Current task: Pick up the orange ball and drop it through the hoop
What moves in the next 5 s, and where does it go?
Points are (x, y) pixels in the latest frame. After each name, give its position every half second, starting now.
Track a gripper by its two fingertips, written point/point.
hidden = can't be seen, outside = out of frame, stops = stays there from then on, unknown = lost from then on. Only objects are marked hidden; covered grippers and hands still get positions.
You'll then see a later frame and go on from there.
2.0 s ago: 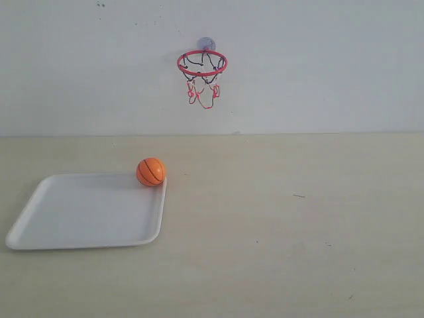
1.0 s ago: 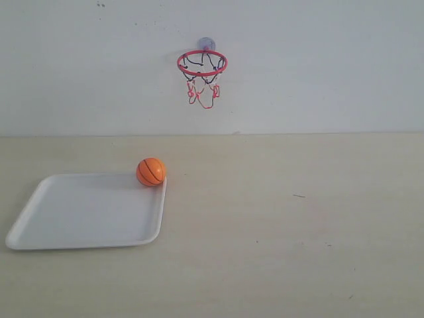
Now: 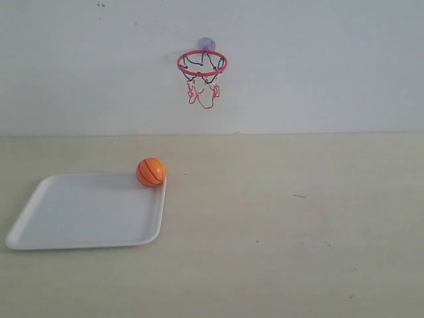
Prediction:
small orange basketball: (151, 172) (151, 172) (151, 172) (151, 172) (151, 172) (151, 169) (153, 156) (144, 131) (133, 86) (145, 40) (168, 10)
robot's left gripper: outside outside (89, 84)/(91, 84) (143, 125)/(173, 126) (132, 158)/(166, 164) (134, 164)/(167, 170) (143, 161)/(162, 164) (138, 116)/(158, 119) (121, 79)/(143, 83) (128, 0)/outside (139, 2)/outside

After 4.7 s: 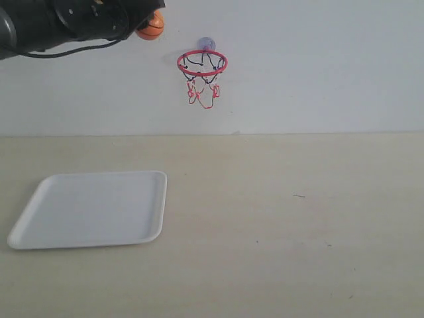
small orange basketball: (149, 25) (177, 3) (189, 17) (196, 21) (196, 24) (196, 38) (236, 106) (296, 130) (350, 143) (381, 151) (405, 159)
robot's left gripper: (134, 21)/(154, 13) outside (177, 12)/(194, 8) (185, 15)/(202, 12) (185, 13)/(203, 12) (184, 13)/(202, 11) (174, 13)/(200, 8) (157, 21)/(159, 21) (145, 126)/(147, 126) (179, 171)/(179, 170) (142, 189)/(141, 190)

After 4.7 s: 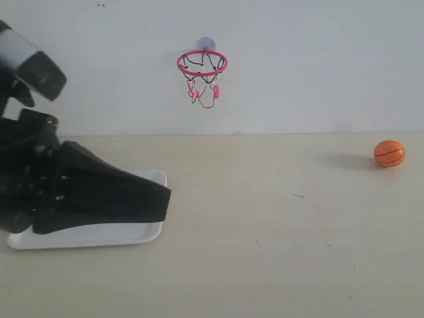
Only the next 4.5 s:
small orange basketball: (390, 154) (419, 164) hidden hidden (402, 164) (398, 159) (411, 162) (412, 162) (410, 161) (407, 159)
robot's left gripper: (173, 201)/(173, 202) (120, 173)/(118, 177) outside/(1, 173) outside outside outside outside outside outside outside

